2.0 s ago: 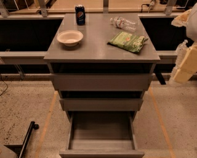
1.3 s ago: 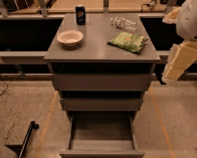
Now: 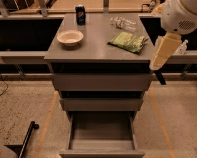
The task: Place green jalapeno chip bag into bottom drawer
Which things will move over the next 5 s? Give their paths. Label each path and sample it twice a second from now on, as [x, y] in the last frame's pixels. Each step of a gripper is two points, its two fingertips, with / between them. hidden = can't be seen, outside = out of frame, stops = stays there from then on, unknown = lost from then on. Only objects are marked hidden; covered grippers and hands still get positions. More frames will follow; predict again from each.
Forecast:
robot gripper: [153, 68]/[152, 14] [149, 64]/[154, 17] [145, 61]/[155, 21] [143, 57]/[154, 19] [139, 54]/[152, 19] [134, 53]/[149, 22] [129, 51]/[146, 25] [126, 51]/[143, 29] [125, 52]/[141, 32] [125, 50]/[139, 34] [127, 45]/[136, 34]

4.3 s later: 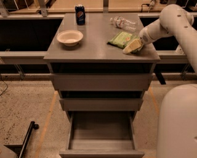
green jalapeno chip bag: [128, 42] [127, 40] [126, 39] [124, 38] [120, 42] [116, 56] [113, 60] [108, 73] [103, 88] [100, 101] [100, 106]
robot gripper: [124, 52]/[140, 33] [126, 47]/[137, 34] [128, 42]/[134, 35] [129, 39]/[131, 35] [127, 44]/[129, 40] [124, 58]/[126, 53] [121, 61]/[124, 56] [116, 75]/[119, 70] [111, 90]/[114, 85] [108, 103]/[110, 99] [107, 108]/[109, 103]

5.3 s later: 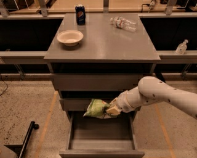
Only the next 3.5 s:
green jalapeno chip bag: [100, 109] [98, 114] [97, 119] [98, 121] [97, 122] [96, 124] [95, 127] [96, 131]
robot gripper: [106, 111]/[108, 107] [105, 116]/[106, 112] [103, 121]/[105, 117] [103, 123]/[104, 119] [102, 124]/[104, 121] [101, 126]/[103, 123] [100, 128]/[102, 125] [99, 132]/[101, 129]

